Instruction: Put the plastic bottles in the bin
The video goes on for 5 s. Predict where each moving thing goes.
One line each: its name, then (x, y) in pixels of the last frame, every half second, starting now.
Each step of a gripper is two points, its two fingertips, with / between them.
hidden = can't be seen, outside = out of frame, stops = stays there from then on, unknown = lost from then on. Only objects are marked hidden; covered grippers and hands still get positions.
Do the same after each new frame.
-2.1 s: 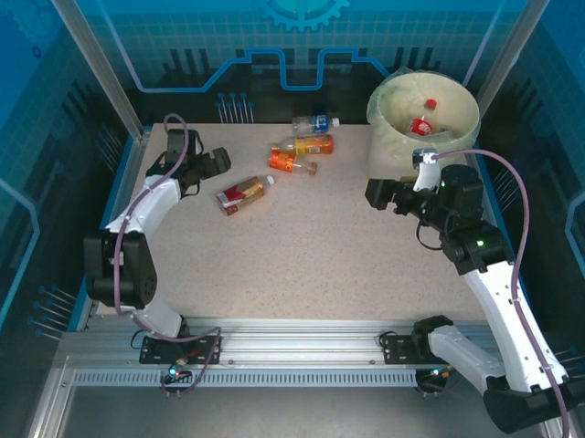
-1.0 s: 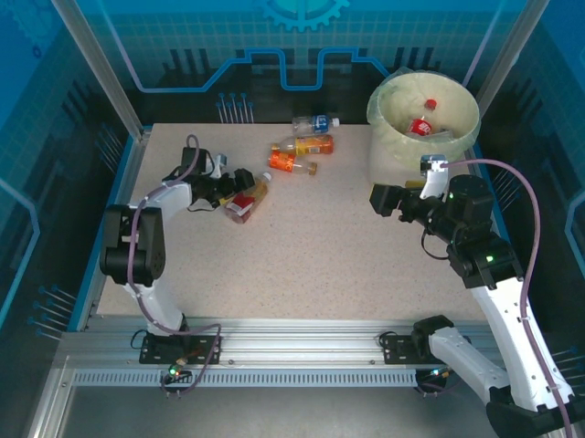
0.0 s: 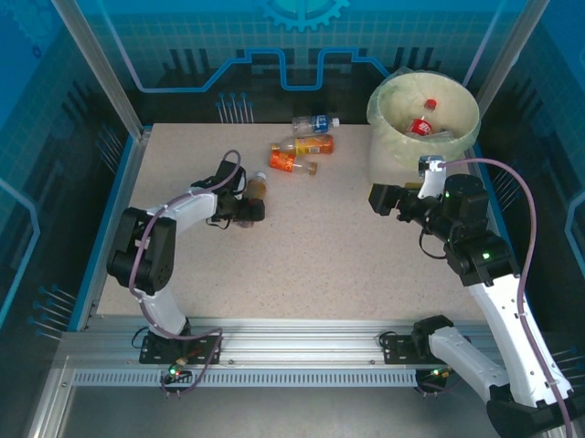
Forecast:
amber tea bottle with red label: (251, 201) (255, 199) (282, 193) (300, 187) (312, 185) (311, 186) (317, 180) (354, 148) (402, 111) (427, 99) (437, 105)
robot's left gripper: (228, 215)/(257, 215) (237, 216)/(256, 217) (263, 213)/(282, 219) (282, 208)/(301, 219) (294, 205)/(312, 217) (294, 206)/(311, 218) (289, 204)/(316, 223) (259, 197)/(291, 213) (237, 197)/(273, 206) (228, 200)/(263, 206) (224, 201)/(260, 205)
robot's right gripper: (374, 186)/(405, 186) (373, 188)/(404, 188) (361, 191)/(388, 192) (327, 203)/(351, 200) (303, 192)/(325, 194) (299, 186)/(313, 187) (299, 183)/(315, 182) (347, 141)/(367, 140) (407, 100)/(432, 96) (424, 90)/(447, 80) (412, 88)/(439, 72)

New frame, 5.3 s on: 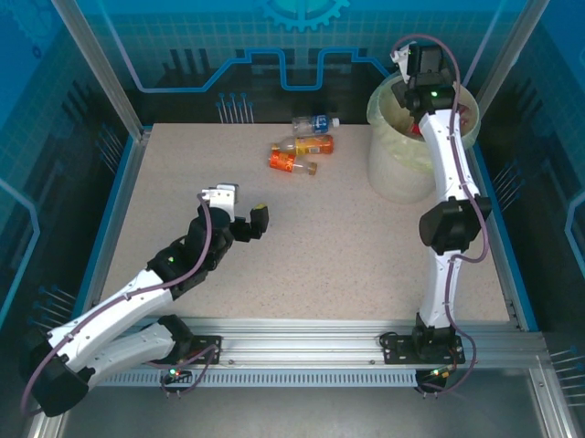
clear bottle with orange label: (292, 163) (292, 163) (292, 163) (292, 163) (292, 163) (292, 166) (294, 176) (302, 189) (306, 194) (310, 192) (314, 189)
robot's left gripper: (224, 202)/(260, 206) (226, 206)/(260, 207) (233, 194)/(266, 188) (251, 164)/(280, 154) (270, 119)/(297, 112) (268, 143)/(292, 141) (270, 167)/(291, 167) (283, 188)/(305, 196) (291, 201)/(304, 210) (282, 207)/(296, 213) (293, 199)/(306, 202)
robot's right gripper: (408, 88)/(438, 72) (405, 85)/(445, 73) (370, 125)/(406, 120) (332, 167)/(363, 164) (336, 167)/(367, 165) (344, 169)/(377, 167) (350, 169)/(384, 166) (351, 169)/(385, 167) (356, 171)/(391, 169) (361, 183)/(395, 182) (352, 192)/(382, 189)

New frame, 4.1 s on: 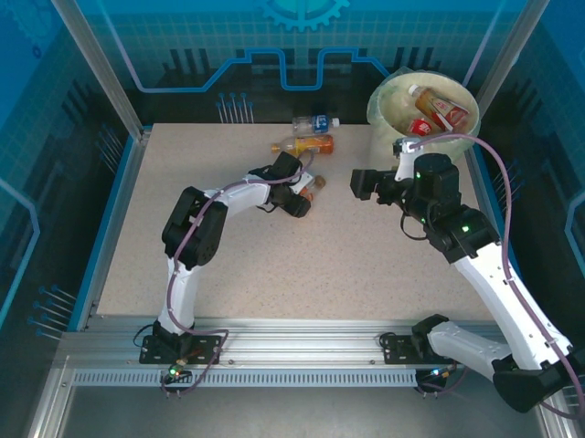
clear bottle with orange label: (306, 194) (311, 191) (315, 188) (320, 185) (325, 192) (324, 188) (336, 170) (370, 134) (408, 101) (410, 106) (406, 109)
robot's left gripper: (290, 200)/(303, 209) (282, 209)/(296, 214) (297, 197)/(309, 201) (314, 202)/(321, 207) (319, 206)/(325, 212) (319, 205)/(324, 211) (308, 204)/(321, 215) (269, 201)/(293, 210) (262, 205)/(288, 212) (260, 208)/(287, 215) (258, 209)/(285, 215)
robot's right gripper: (357, 172)/(392, 170) (362, 186)/(395, 185) (346, 193)/(375, 189) (325, 191)/(346, 189) (314, 184)/(329, 188) (313, 182)/(324, 184) (318, 171)/(333, 170) (375, 118)/(393, 119) (414, 83)/(432, 89) (399, 80)/(422, 88) (398, 85)/(426, 97)

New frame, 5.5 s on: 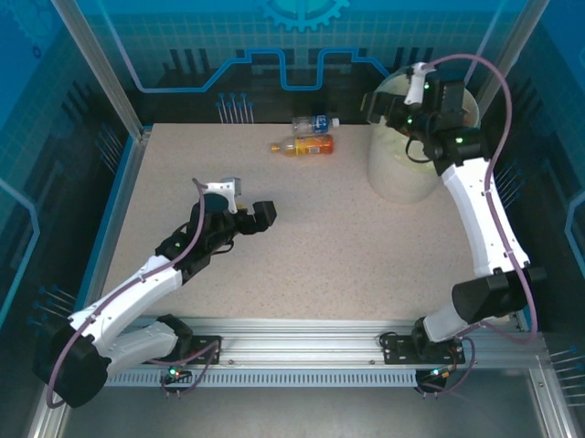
orange drink bottle with yellow label: (304, 145) (304, 145) (304, 145) (307, 141) (302, 156) (294, 170) (318, 146) (387, 93) (395, 100) (404, 107) (407, 109)
robot's left gripper: (242, 207)/(271, 205) (224, 212)/(251, 200) (211, 220)/(238, 205) (210, 214)/(237, 201) (211, 213)/(239, 202) (223, 212)/(250, 203) (221, 211)/(247, 200) (227, 206)/(253, 195) (233, 191)/(258, 179) (243, 158)/(266, 140) (257, 134)/(274, 114)
robot's right gripper: (370, 100)/(405, 105) (293, 142)/(321, 119) (283, 160)/(298, 133) (292, 155)/(305, 131) (298, 164)/(306, 144) (292, 183)/(296, 173) (307, 146)/(315, 136) (403, 91)/(418, 85) (396, 99)/(435, 91) (323, 104)/(358, 97) (294, 124)/(323, 131)

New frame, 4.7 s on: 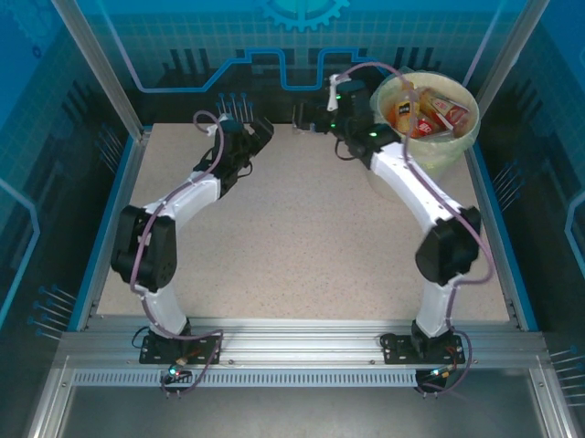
amber tea bottle with red label: (441, 109) (441, 109) (449, 109) (461, 109) (468, 109) stops
clear bottle with orange label: (401, 110) (402, 110) (409, 110) (421, 109) (428, 109) stops
orange drink bottle with yellow label: (407, 109) (407, 109) (414, 109) (426, 107) (433, 107) stops
clear bottle with blue label: (314, 124) (314, 124) (314, 124) (314, 123) (312, 127) (305, 145) (301, 165) (304, 172) (309, 152) (323, 117) (369, 118)
white bin with green liner: (420, 133) (421, 133) (428, 133) (439, 133) (445, 132) stops
robot's left gripper: (246, 147)/(265, 126) (263, 125)/(279, 107) (278, 122)/(290, 109) (291, 122)/(304, 113) (283, 123)/(294, 114) (281, 150)/(291, 140) (285, 181)/(293, 173) (276, 185)/(288, 177) (268, 192)/(284, 183) (257, 191)/(276, 180) (246, 187)/(269, 179)
robot's right gripper: (301, 111)/(333, 110) (296, 122)/(322, 132) (318, 117)/(339, 131) (322, 111)/(338, 125) (311, 114)/(328, 126) (297, 126)/(317, 136) (293, 158)/(314, 168) (291, 160)/(318, 170) (299, 183)/(314, 184) (321, 134)/(337, 131) (420, 103)/(439, 102)

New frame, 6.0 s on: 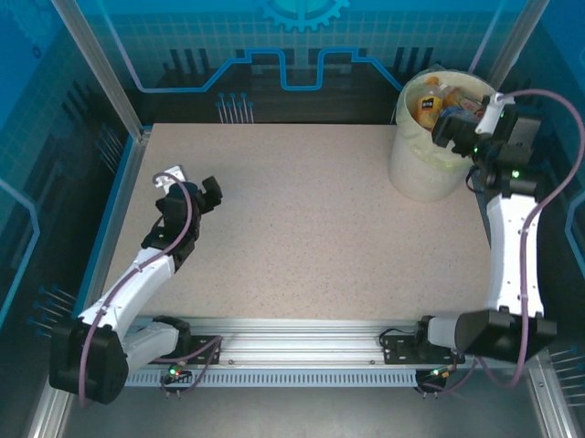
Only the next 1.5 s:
robot's left gripper: (174, 195)/(206, 181) (152, 219)/(183, 203) (171, 208)/(203, 200) (181, 206)/(212, 203)
robot's right gripper: (442, 124)/(479, 134) (396, 195)/(427, 199) (377, 204)/(408, 199) (376, 209)/(406, 204)

